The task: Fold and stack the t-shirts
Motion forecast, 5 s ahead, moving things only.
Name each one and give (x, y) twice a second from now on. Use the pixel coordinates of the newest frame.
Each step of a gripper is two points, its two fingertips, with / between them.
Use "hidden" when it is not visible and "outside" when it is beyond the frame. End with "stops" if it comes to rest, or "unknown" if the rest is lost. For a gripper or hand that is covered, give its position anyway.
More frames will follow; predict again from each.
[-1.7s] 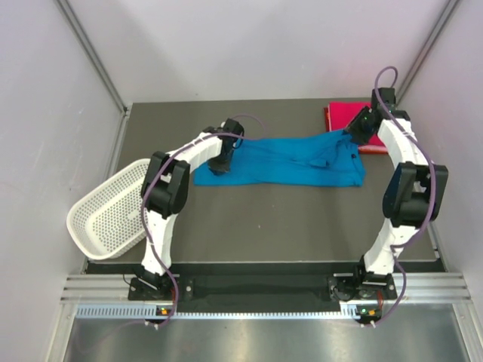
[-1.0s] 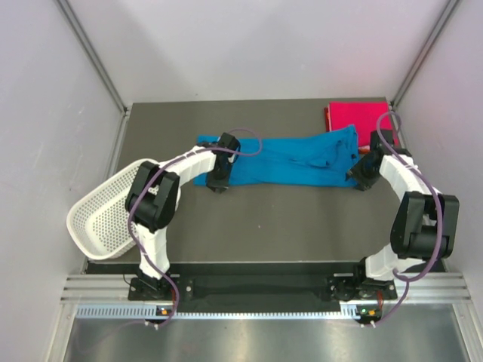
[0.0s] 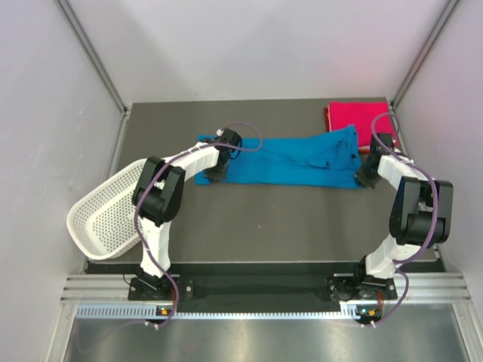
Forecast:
blue t-shirt: (282, 161) (284, 164) (284, 169) (281, 173) (281, 176) (281, 176) (280, 176) (290, 188) (299, 205) stops
robot's left gripper: (211, 181)/(211, 181) (212, 187)/(212, 187) (214, 199)/(214, 199) (215, 212)/(215, 212) (217, 213)/(217, 213) (215, 214)/(215, 214) (215, 215)/(215, 215) (221, 220)/(221, 220) (228, 240)/(228, 240) (224, 223)/(229, 225) (206, 222)/(212, 222)
robot's right gripper: (359, 184)/(360, 184) (364, 187)/(364, 187) (382, 198)/(382, 198) (370, 191)/(376, 197) (361, 187)/(368, 195) (361, 182)/(366, 190) (363, 192)/(363, 192) (381, 200)/(381, 200) (391, 224)/(392, 225) (377, 197)/(383, 204) (354, 191)/(359, 197)

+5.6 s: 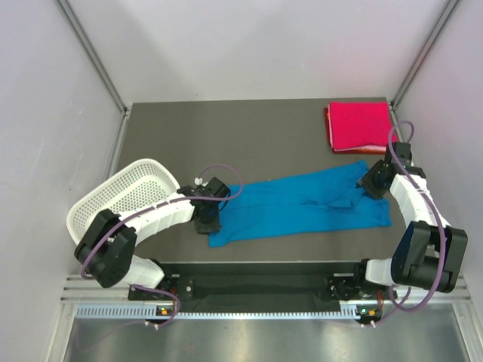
robot's left gripper: (209, 233)/(215, 233) (210, 237)/(213, 236) (212, 238)/(212, 238) (209, 241)/(209, 241) (208, 238)/(208, 238) (208, 221)/(215, 221) (216, 205)/(224, 205) (221, 212)/(227, 212) (221, 206)/(227, 206) stops
robot's right gripper: (358, 187)/(364, 193) (359, 187)/(365, 193) (361, 189)/(367, 195) (370, 201)/(375, 206) (373, 212)/(377, 216) (379, 206)/(386, 213) (350, 199)/(358, 208) (346, 201)/(353, 213) (343, 199)/(343, 199) (328, 189)/(328, 189) (319, 191)/(320, 192)

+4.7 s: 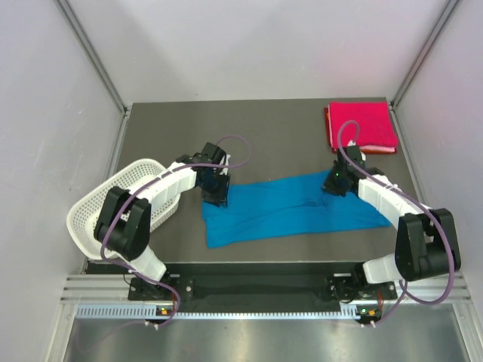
robot's left gripper: (220, 206)/(226, 206) (227, 204)/(235, 204) (273, 187)/(280, 186) (305, 195)/(313, 195) (315, 194)/(321, 195) (319, 197)/(319, 197) (317, 197)/(317, 197) (312, 196)/(312, 196) (303, 193)/(308, 193) (284, 202)/(290, 202) (260, 215)/(267, 216)
robot's right gripper: (324, 189)/(324, 189) (319, 187)/(327, 190) (348, 172)/(355, 178) (347, 173)/(353, 178) (349, 175)/(349, 175) (345, 172)/(345, 172) (338, 170)/(338, 170) (341, 170)/(342, 170) (349, 172)/(356, 176) (380, 197)/(385, 203) (378, 205)/(385, 213)

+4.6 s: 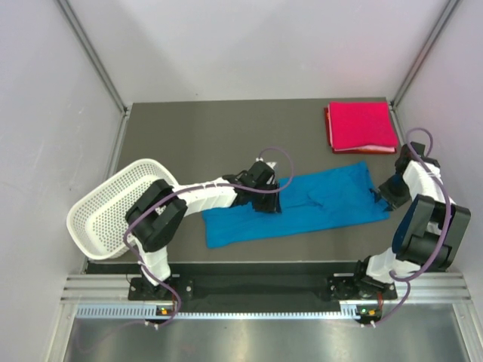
robot's left gripper: (274, 212)/(281, 212) (259, 215)/(266, 215) (256, 214)/(264, 214) (242, 217)/(249, 217) (229, 226)/(235, 226) (222, 211)/(229, 211) (227, 191)/(232, 190) (224, 186)/(228, 185) (224, 185)/(228, 184) (225, 183)/(229, 182) (227, 176)/(232, 175)
robot's right gripper: (378, 203)/(385, 210) (378, 205)/(385, 213) (381, 213)/(386, 219) (390, 201)/(395, 207) (381, 218)/(384, 221) (387, 197)/(393, 202) (363, 162)/(369, 165) (361, 161)/(366, 164) (365, 166)/(365, 166) (367, 163)/(370, 166) (375, 163)/(378, 165)

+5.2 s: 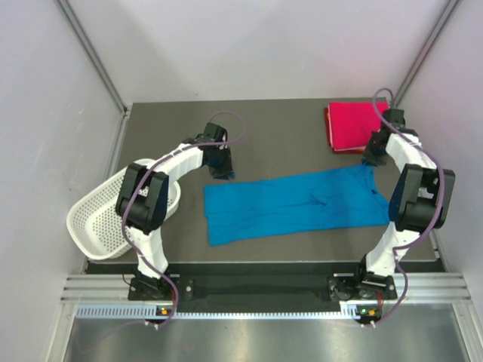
blue t-shirt: (299, 204) (299, 204) (299, 204) (299, 204) (299, 204) (299, 204) (296, 205) (292, 206) (288, 209) (286, 211) (285, 212)
robot's left gripper: (229, 178)/(234, 177) (224, 190)/(229, 189) (221, 184)/(226, 183) (221, 219)/(224, 218) (209, 220)/(211, 219) (206, 215)/(213, 213) (207, 236)/(212, 235) (204, 235)/(204, 235) (197, 241)/(197, 241) (196, 246)/(196, 246) (196, 249)/(197, 249)
robot's right gripper: (365, 164)/(367, 164) (367, 176)/(367, 176) (365, 170)/(369, 172) (352, 179)/(356, 181) (354, 192)/(358, 194) (357, 183)/(362, 186) (357, 180)/(362, 183) (353, 176)/(360, 181) (358, 175)/(364, 179) (357, 171)/(362, 175) (356, 169)/(361, 173)

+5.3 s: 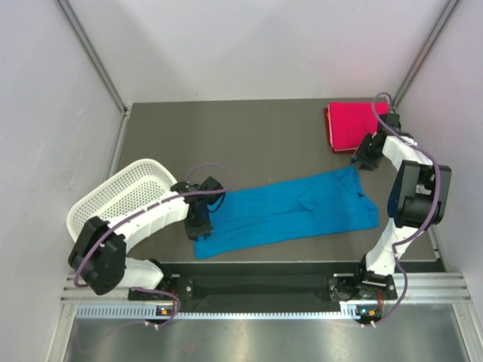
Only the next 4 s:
blue t-shirt: (285, 213) (285, 213) (285, 213) (285, 212) (281, 210) (276, 208) (265, 204) (254, 201) (254, 201)
robot's left gripper: (198, 240)/(203, 239) (223, 202)/(228, 202) (221, 204)/(225, 204) (221, 205)/(225, 205) (219, 206)/(224, 206) (214, 208)/(218, 207) (207, 211)/(211, 210) (197, 187)/(202, 186) (211, 176)/(216, 176)
robot's right gripper: (352, 163)/(359, 167) (353, 163)/(357, 165) (354, 169)/(354, 169) (354, 167)/(354, 167) (342, 159)/(342, 159) (322, 151)/(322, 151) (298, 142)/(298, 142) (282, 130)/(282, 130) (278, 115)/(278, 115)

